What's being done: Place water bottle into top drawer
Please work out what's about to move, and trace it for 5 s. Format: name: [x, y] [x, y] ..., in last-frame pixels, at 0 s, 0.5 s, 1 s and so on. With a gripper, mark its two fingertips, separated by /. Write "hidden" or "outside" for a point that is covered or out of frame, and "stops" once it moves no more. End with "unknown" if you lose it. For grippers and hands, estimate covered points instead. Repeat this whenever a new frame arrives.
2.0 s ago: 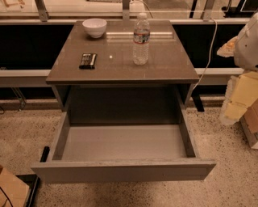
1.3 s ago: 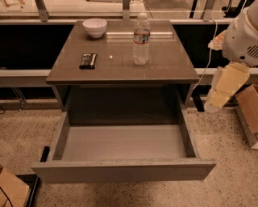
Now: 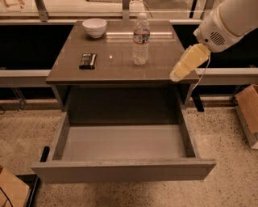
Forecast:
clear plastic water bottle: [141, 40] [141, 40] [141, 40] [141, 40] [141, 40] [138, 40] [128, 39] [121, 41] [122, 42] [122, 42] [126, 41]
robot gripper: [175, 79]/[172, 75] [164, 66]/[162, 63] [160, 60]/[159, 57] [147, 59]/[146, 57] [132, 57]/[132, 54] [122, 53]/[123, 50] [120, 49]/[123, 47] [127, 48]/[133, 39] [131, 46]/[139, 37] [125, 47]/[132, 39] [121, 46]/[124, 42]

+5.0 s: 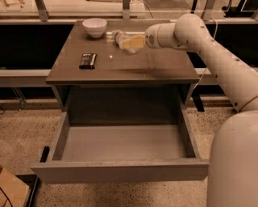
clear plastic water bottle: [126, 41] [126, 41] [126, 41] [125, 41] [123, 41] [125, 40] [131, 37] [145, 35] [161, 36] [159, 39] [154, 50]
robot gripper: [121, 46]/[124, 42] [120, 45]/[123, 42] [116, 47]/[120, 43] [116, 46]/[123, 41] [117, 45]/[125, 39] [119, 44]/[130, 37] [127, 42]/[137, 35] [142, 41]/[152, 33] [160, 46]/[171, 34] [159, 49]/[169, 38] [158, 60]/[166, 47]

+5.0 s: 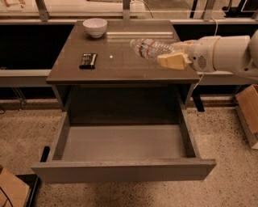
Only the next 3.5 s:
clear plastic water bottle: [154, 50] [153, 80] [149, 106] [142, 124] [131, 132] [125, 134] [122, 134] [121, 134]
robot gripper: [158, 60]/[166, 47] [161, 90]/[168, 76] [158, 116]/[164, 101] [149, 133]/[156, 119] [137, 141]/[145, 128] [130, 142]/[137, 130] [127, 141]/[135, 130] [126, 141]/[134, 130]

